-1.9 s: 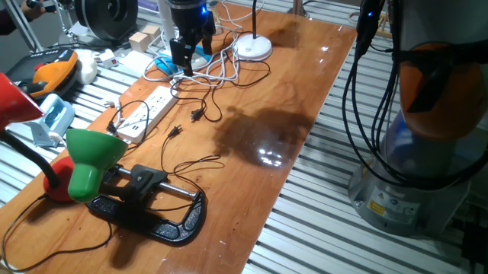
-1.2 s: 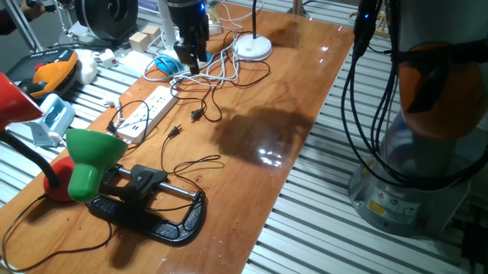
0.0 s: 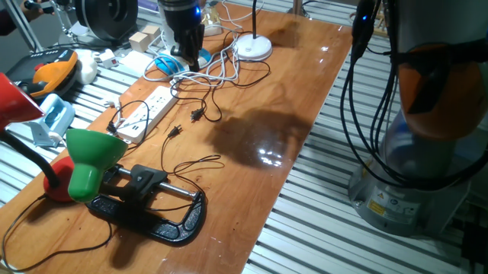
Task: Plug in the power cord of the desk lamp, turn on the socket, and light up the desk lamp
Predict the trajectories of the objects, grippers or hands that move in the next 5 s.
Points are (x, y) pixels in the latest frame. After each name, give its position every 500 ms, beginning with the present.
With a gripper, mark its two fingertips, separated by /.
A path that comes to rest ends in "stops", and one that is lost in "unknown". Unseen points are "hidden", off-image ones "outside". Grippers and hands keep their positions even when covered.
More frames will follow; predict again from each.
gripper: (195, 68)/(195, 68) (190, 73)/(190, 73) (186, 74)/(186, 74) (181, 76)/(181, 76) (173, 83)/(173, 83) (166, 87)/(166, 87) (161, 90)/(161, 90) (160, 91)/(160, 91) (156, 93)/(156, 93) stops

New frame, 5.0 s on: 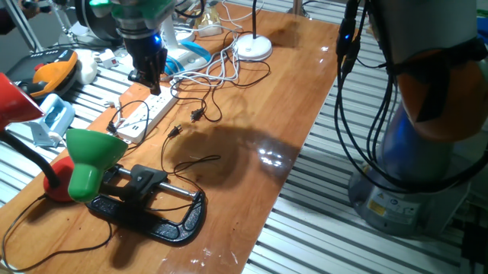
gripper: (156, 91)/(156, 91) (155, 91)/(155, 91) (141, 99)/(141, 99) (130, 105)/(130, 105) (120, 105)/(120, 105) (120, 105)/(120, 105) (120, 105)/(120, 105) (120, 105)/(120, 105) (119, 105)/(119, 105) (115, 103)/(115, 103) (107, 102)/(107, 102)

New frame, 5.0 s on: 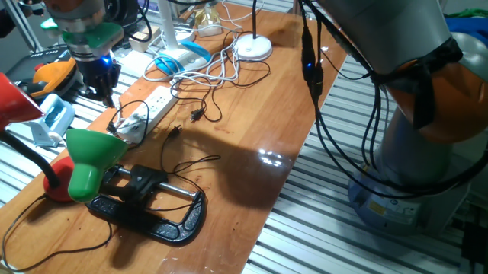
gripper: (107, 102)/(107, 102) (104, 104)/(104, 104) (103, 105)/(103, 105) (103, 107)/(103, 107) (101, 106)/(101, 106) (98, 107)/(103, 103) (95, 110)/(107, 98) (93, 113)/(110, 97) (94, 114)/(110, 98) (98, 114)/(110, 102) (99, 116)/(111, 104)

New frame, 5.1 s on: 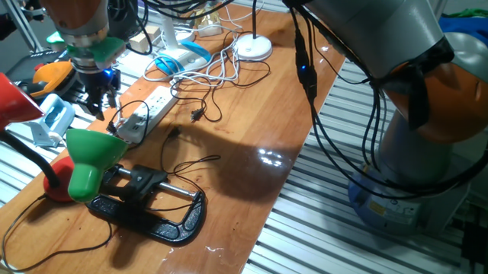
gripper: (99, 116)/(111, 105) (99, 116)/(111, 104) (103, 113)/(108, 108) (105, 110)/(105, 110) (105, 111)/(105, 111) (104, 114)/(104, 114) stops

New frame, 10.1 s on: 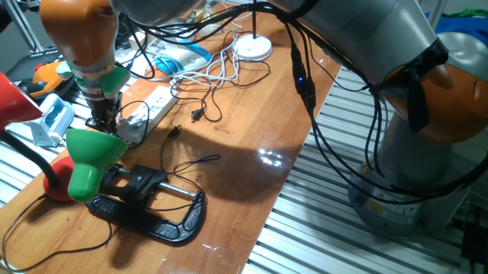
black power plug: (111, 128) (111, 127) (108, 123) (109, 117) (114, 112) (117, 109) (119, 108) (120, 107) (124, 107) (128, 106) (131, 105)
gripper: (105, 130)/(111, 123) (106, 128)/(109, 124) (102, 123)/(104, 119) (103, 115)/(106, 112) (109, 111)/(111, 108) (112, 108)/(115, 105) (114, 106)/(116, 103) (115, 104)/(118, 102) (119, 105)/(122, 102) (123, 103)/(128, 101) (128, 103)/(132, 101)

